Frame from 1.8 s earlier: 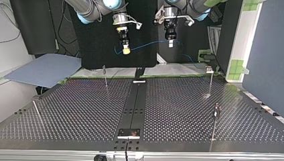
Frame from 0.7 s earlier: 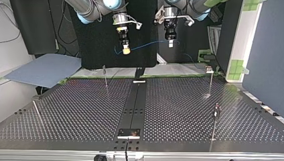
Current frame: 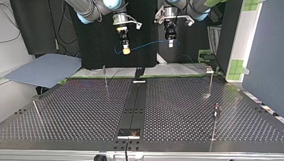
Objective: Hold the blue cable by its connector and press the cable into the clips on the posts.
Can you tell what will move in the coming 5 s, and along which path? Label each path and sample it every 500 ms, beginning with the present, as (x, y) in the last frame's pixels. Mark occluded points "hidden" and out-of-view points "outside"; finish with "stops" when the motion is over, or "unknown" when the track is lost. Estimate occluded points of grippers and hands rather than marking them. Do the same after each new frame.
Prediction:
blue cable: (161, 46) (161, 46) (161, 46) (161, 46) (161, 46) (161, 45) (161, 44) (161, 41) (162, 39) (162, 44) (161, 52)
robot's left gripper: (171, 46) (171, 46) (171, 46) (171, 46) (171, 46) (171, 46) (172, 41) (172, 39) (172, 39) (171, 46) (173, 58)
robot's right gripper: (127, 51) (127, 51) (127, 51) (127, 51) (127, 51) (127, 51) (127, 51) (127, 49) (129, 42) (128, 44) (127, 55)

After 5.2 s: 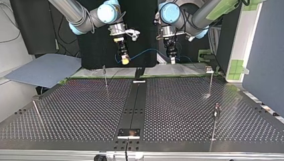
blue cable: (161, 56) (161, 66) (164, 71) (169, 74) (175, 72) (181, 79) (187, 85) (190, 89) (192, 92) (192, 94) (191, 95)
robot's left gripper: (173, 63) (177, 74) (185, 78) (194, 80) (206, 81) (214, 89) (228, 100) (234, 106) (237, 110) (240, 115) (237, 121)
robot's right gripper: (126, 60) (121, 76) (122, 85) (128, 91) (138, 92) (144, 95) (147, 98) (151, 101) (148, 102) (144, 104) (139, 106)

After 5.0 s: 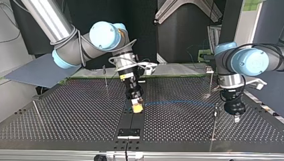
blue cable: (191, 95) (189, 100) (188, 101) (187, 101) (186, 99) (186, 97) stops
robot's left gripper: (237, 121) (238, 125) (237, 128) (239, 123) (235, 116) (230, 104) (227, 98) (227, 98) (222, 100) (219, 99) (210, 98)
robot's right gripper: (139, 106) (131, 111) (124, 115) (125, 114) stops

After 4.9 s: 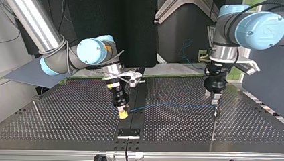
blue cable: (186, 95) (186, 95) (186, 96) (186, 96) (186, 96) (186, 97) (186, 97) (185, 93) (184, 88) (182, 84) (181, 81)
robot's left gripper: (212, 98) (209, 103) (209, 108) (204, 114) (206, 115) (207, 116) (206, 115) (192, 104) (177, 95) (165, 82) (160, 76)
robot's right gripper: (125, 112) (125, 112) (125, 112) (125, 112) (126, 112) (126, 111) (126, 110) (124, 98) (119, 91) (115, 84) (110, 79)

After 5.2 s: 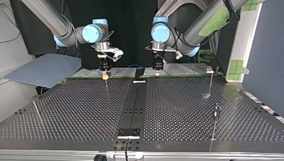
blue cable: (180, 79) (178, 76) (175, 72) (172, 71) (169, 71) (167, 71) (165, 70) (164, 70) (163, 72) (162, 74) (162, 75)
robot's left gripper: (158, 75) (152, 69) (149, 65) (145, 62) (139, 62) (132, 61) (127, 56) (121, 61) (116, 68) (114, 67) (116, 69)
robot's right gripper: (107, 75) (105, 62) (101, 55) (95, 56) (90, 61) (86, 62) (83, 65) (81, 66) (77, 69) (80, 68) (78, 70)

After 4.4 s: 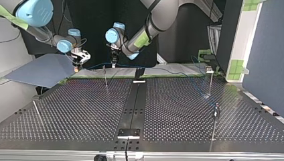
blue cable: (162, 73) (162, 75) (162, 76) (161, 77) (161, 77) (160, 78) (159, 80) (159, 80) (159, 79) stops
robot's left gripper: (114, 67) (116, 68) (115, 70) (116, 73) (118, 70) (117, 75) (121, 79) (120, 79) (117, 77) (114, 72) (115, 65)
robot's right gripper: (79, 68) (78, 69) (77, 72) (77, 75) (76, 75) (74, 78) (71, 78) (69, 78) (70, 78) stops

